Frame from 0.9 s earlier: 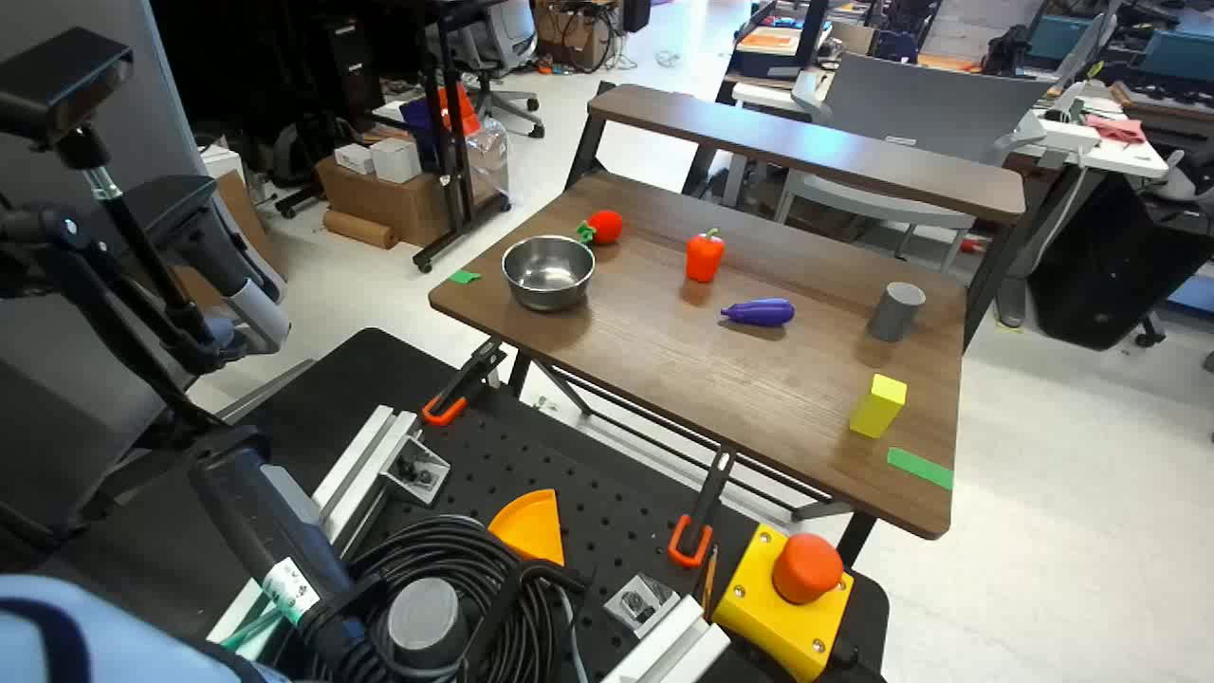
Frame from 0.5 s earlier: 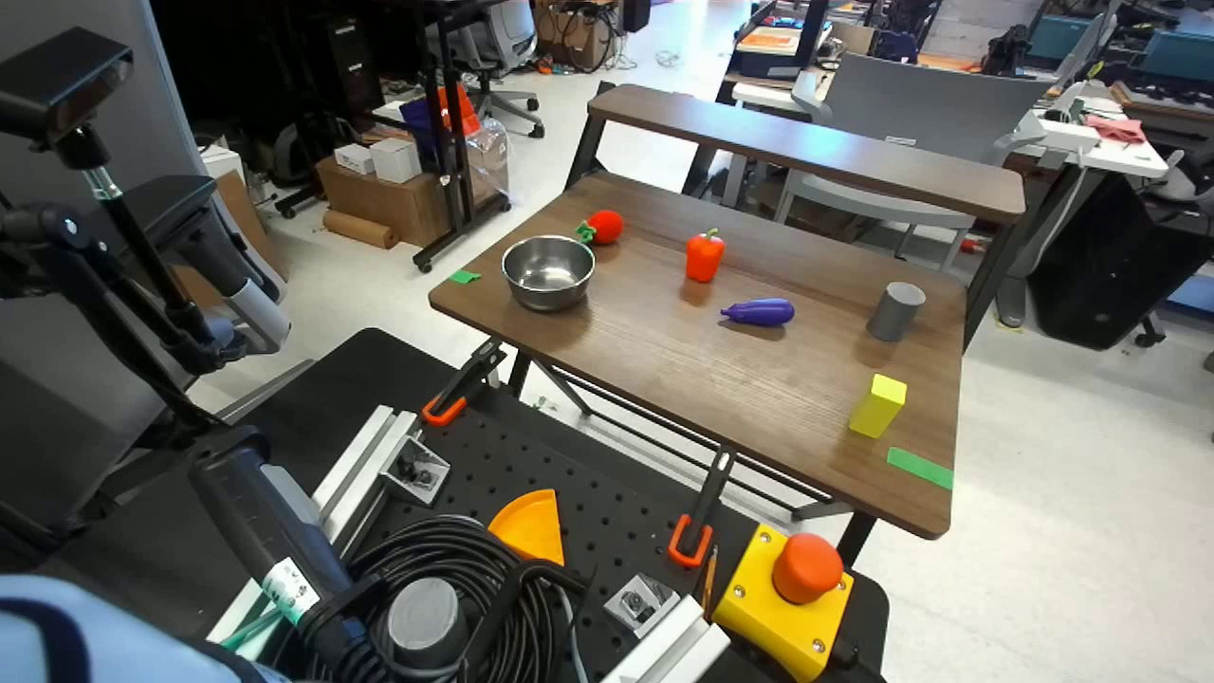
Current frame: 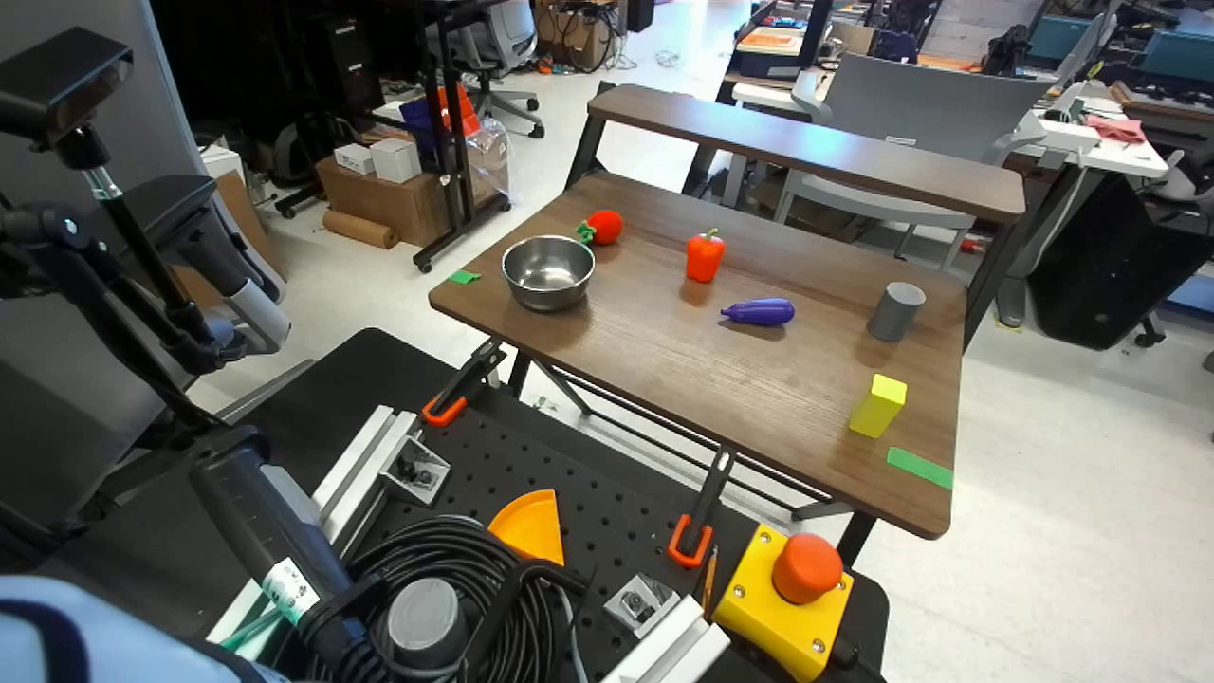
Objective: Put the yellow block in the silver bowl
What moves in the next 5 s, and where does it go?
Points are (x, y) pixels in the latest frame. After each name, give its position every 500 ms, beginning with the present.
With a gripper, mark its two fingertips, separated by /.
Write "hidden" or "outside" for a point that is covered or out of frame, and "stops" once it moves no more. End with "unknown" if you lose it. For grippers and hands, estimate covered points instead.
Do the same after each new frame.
yellow block: (876, 406) (876, 406) (876, 406) (876, 406) (876, 406) (876, 405) (874, 402) (873, 399) (803, 326) (688, 252) (584, 251)
gripper: (808, 60)/(653, 31) (962, 110)/(803, 69) (1065, 238)/(913, 183) (1048, 319)/(921, 264) (1001, 354)/(894, 308) (961, 380)/(868, 339) (923, 405)/(843, 368) (893, 412)/(861, 396) (865, 331)/(834, 319) (688, 241)/(660, 235) (588, 241)/(563, 240)

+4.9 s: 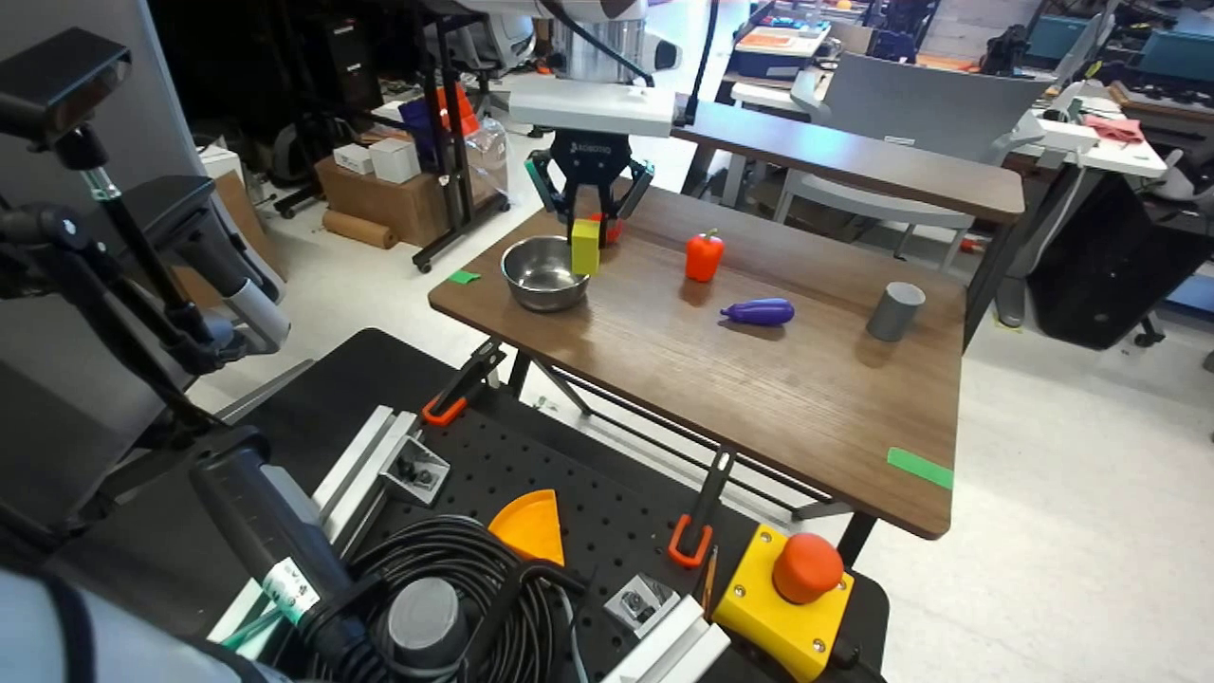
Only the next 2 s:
yellow block: (586, 247) (577, 264) (567, 281) stops
gripper: (601, 244)/(575, 242) (562, 247)/(537, 247) (579, 278)/(554, 280) (585, 272)/(527, 281) (573, 231)/(501, 240)

